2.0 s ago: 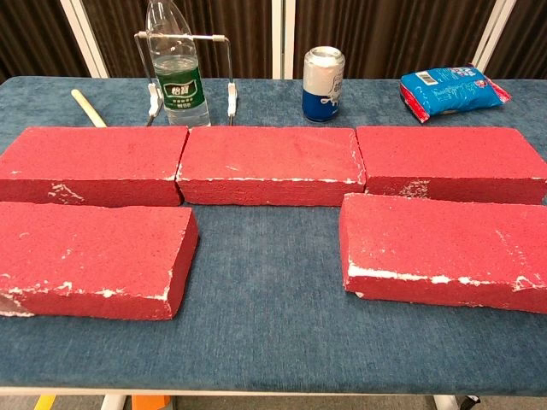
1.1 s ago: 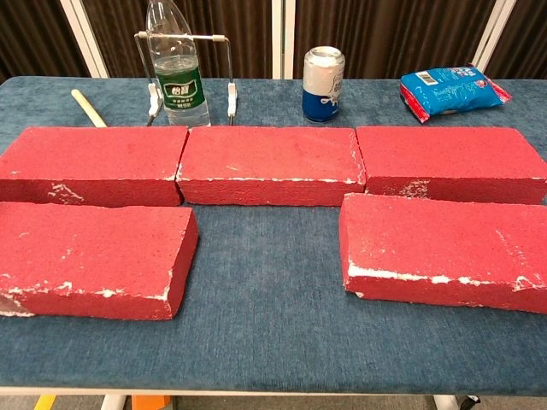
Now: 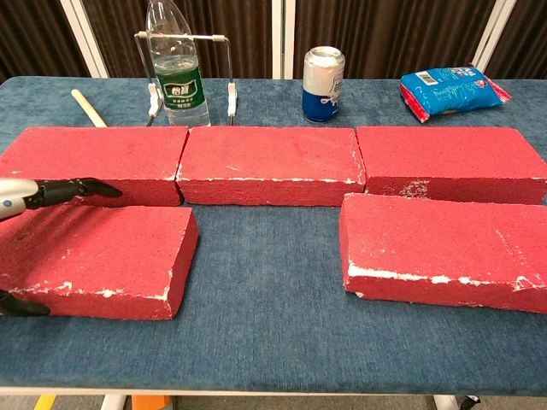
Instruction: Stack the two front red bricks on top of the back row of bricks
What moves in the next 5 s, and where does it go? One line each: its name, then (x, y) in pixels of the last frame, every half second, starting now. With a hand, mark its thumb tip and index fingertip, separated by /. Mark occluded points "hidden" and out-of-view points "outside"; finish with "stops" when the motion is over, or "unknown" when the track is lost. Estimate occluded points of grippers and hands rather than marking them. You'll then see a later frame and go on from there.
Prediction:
red brick with gray patch: (72, 260) (72, 260) (72, 260) (72, 252) (72, 202) (103, 140) (125, 135) (134, 136) (145, 136) (155, 138) (156, 138)
left robot hand: (49, 312)/(121, 194) (56, 310)/(131, 198) (74, 311)/(148, 201) (79, 302)/(149, 190) (77, 252)/(147, 138) (115, 179)/(170, 83) (145, 165)/(192, 86) (155, 164)/(199, 87) (164, 163)/(210, 89) (175, 165)/(219, 93) (176, 165)/(220, 94)

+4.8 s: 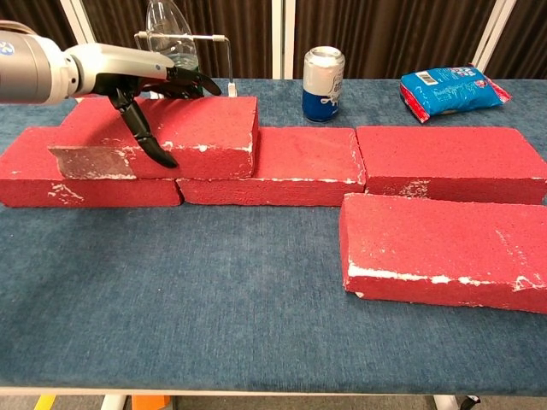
left robot hand: (177, 165)/(220, 93) (175, 166)/(219, 95) (177, 166)/(220, 96) (175, 166)/(220, 95) (173, 160)/(220, 87) (162, 141)/(204, 70) outside outside outside outside outside
right robot hand: outside outside outside outside outside outside outside outside (544, 295)/(457, 177) (527, 303)/(445, 185) (516, 303)/(437, 192)

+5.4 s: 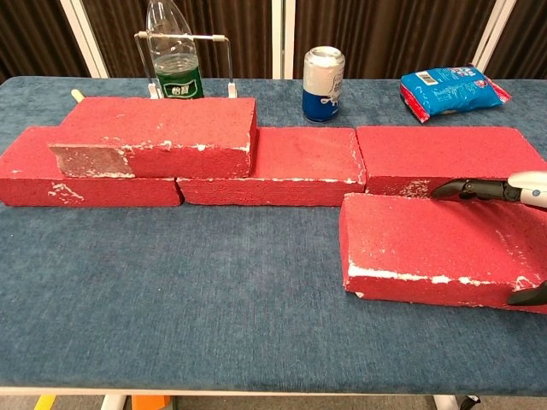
red brick with white chipped edge: (462, 250) (461, 250) (460, 226) (449, 133) (408, 105) (376, 118) (368, 128) (363, 131) (358, 133) (355, 135) (351, 137)
right robot hand: (508, 301)/(432, 195) (501, 299)/(429, 193) (502, 273)/(433, 159) (492, 175)/(425, 63) (439, 132)/(377, 47) (406, 143)/(348, 65) (398, 152)/(339, 77) (391, 154)/(335, 79) (386, 155)/(332, 81) (382, 157)/(330, 84) (379, 161)/(327, 87)

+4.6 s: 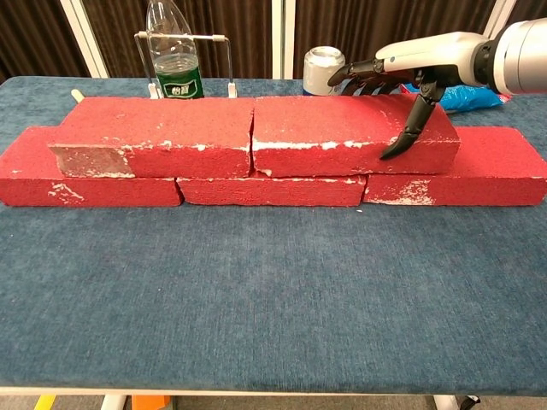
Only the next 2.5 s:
right robot hand: (380, 157)/(328, 84) (379, 161)/(327, 88) (380, 163)/(327, 87) (397, 152)/(339, 70) (420, 134)/(359, 45) outside

